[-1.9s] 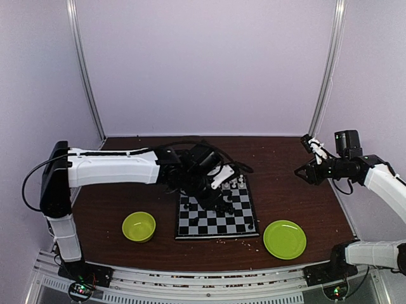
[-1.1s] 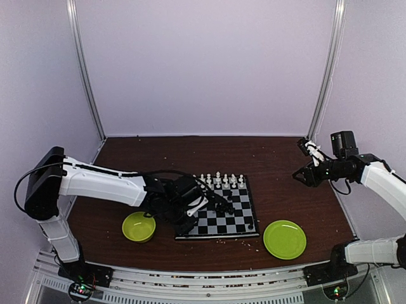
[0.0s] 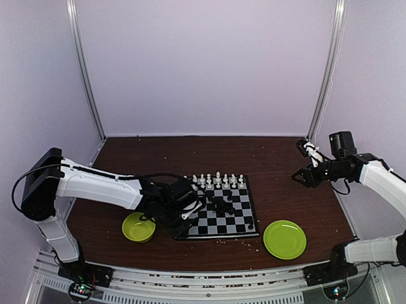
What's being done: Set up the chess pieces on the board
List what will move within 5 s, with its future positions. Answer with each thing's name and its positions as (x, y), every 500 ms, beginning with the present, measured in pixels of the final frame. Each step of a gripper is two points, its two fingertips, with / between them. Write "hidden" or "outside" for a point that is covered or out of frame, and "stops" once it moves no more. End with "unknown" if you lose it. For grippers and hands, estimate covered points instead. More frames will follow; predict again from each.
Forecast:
black knight: (195, 220) hidden hidden hidden hidden hidden hidden hidden hidden (239, 182) (242, 206)
left gripper: (178, 234)/(187, 230) (183, 228)/(191, 224) (187, 224)/(195, 221) (192, 220)/(196, 218) (194, 211)/(198, 209) (214, 193)/(217, 190) (229, 183)/(231, 180) (231, 182)/(233, 180) (231, 183)/(234, 179) (217, 194)/(221, 189) (192, 193)/(195, 186)
right gripper: (292, 176)/(293, 179) (292, 177)/(293, 179) (292, 177)/(293, 179) (291, 175)/(292, 177) (290, 167)/(291, 169) (264, 167)/(266, 170) (245, 169)/(244, 176) (237, 172)/(238, 177) (233, 175)/(235, 179) (239, 180)/(240, 182) (241, 204)/(243, 206)

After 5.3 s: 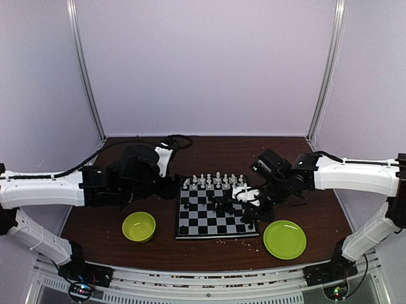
left gripper: (176, 193)/(180, 185) (180, 191)/(184, 183) (183, 192)/(188, 184) (186, 194)/(190, 187) (196, 199)/(202, 193) (211, 207)/(217, 202) (217, 213)/(224, 209) (217, 213)/(223, 210) (218, 212)/(222, 210) (216, 213)/(221, 210) (213, 214)/(217, 212)
right gripper: (242, 219)/(246, 221) (240, 225)/(244, 227) (239, 225)/(244, 228) (238, 225)/(245, 228) (251, 203)/(257, 206) (273, 180)/(277, 183) (283, 175)/(285, 179) (282, 177)/(284, 180) stops

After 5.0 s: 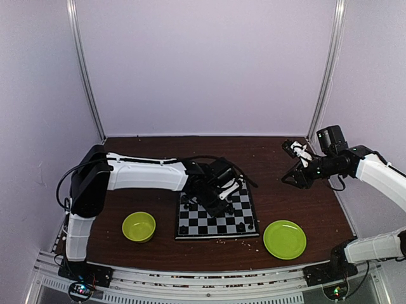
left gripper: (214, 214)/(218, 212) (200, 223)/(205, 220) (198, 228)/(203, 226) (199, 230)/(204, 228) (198, 231)/(204, 228) (198, 232)/(205, 228) (205, 223)/(212, 218) (216, 207)/(224, 203) (227, 195)/(233, 192) (227, 195)/(232, 192) (226, 191)/(231, 189)

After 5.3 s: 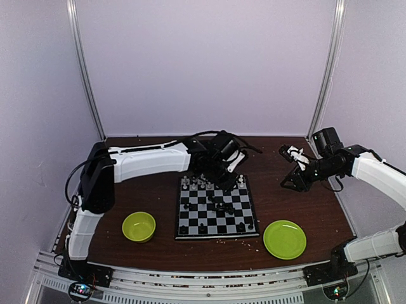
tall black chess piece: (228, 189) hidden hidden hidden hidden hidden hidden hidden hidden hidden (213, 227)
left gripper: (226, 189)/(230, 187) (216, 209)/(221, 206) (208, 226)/(213, 224) (209, 231)/(214, 228) (211, 231)/(215, 228) (211, 231)/(215, 228) (210, 231)/(215, 228) (208, 231)/(216, 227) (208, 231)/(216, 227) (211, 228)/(220, 224) (227, 213)/(234, 209)

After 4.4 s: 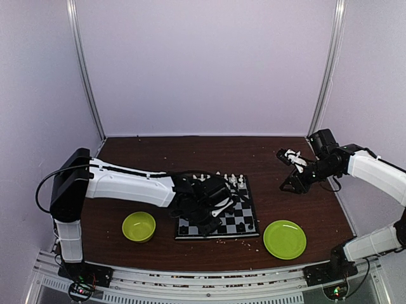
left gripper: (208, 231)/(216, 227) (226, 213)/(234, 209) (228, 215)/(236, 210) (228, 217)/(233, 213) (227, 218)/(232, 214) (221, 218)/(226, 215) (224, 204)/(228, 201) (235, 189)/(238, 186) (238, 186)/(241, 183) stops
right gripper: (280, 187)/(282, 191) (280, 188)/(282, 191) (280, 188)/(282, 191) (280, 188)/(282, 191) (280, 188)/(282, 191) (279, 180)/(282, 183) (273, 172)/(275, 176) (257, 174)/(259, 179) (244, 179)/(247, 184) (238, 183)/(240, 187) (238, 184)/(240, 186)

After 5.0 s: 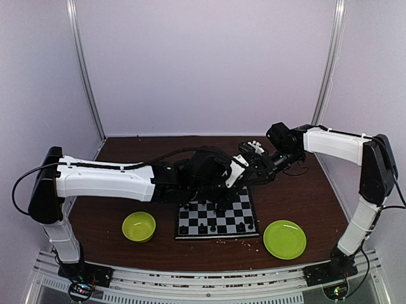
black knight: hidden (244, 181) (230, 188) (206, 206) (193, 220) (193, 225) stops
left gripper: (239, 187)/(243, 181) (223, 184)/(227, 177) (183, 130)/(185, 126) (162, 121)/(163, 118) (150, 117)/(150, 114) (149, 115)/(149, 112) (149, 114)/(149, 111) (149, 114)/(149, 111) (150, 114)/(150, 112) (158, 129)/(159, 126) (181, 181)/(188, 177)
right gripper: (238, 184)/(240, 186) (245, 179)/(246, 181) (230, 186)/(232, 190) (204, 204)/(208, 207) (191, 218)/(195, 220) (191, 223)/(195, 225) (191, 226)/(195, 228) (190, 226)/(196, 228) (193, 218)/(200, 221) (216, 194)/(222, 198) (267, 179)/(270, 182)

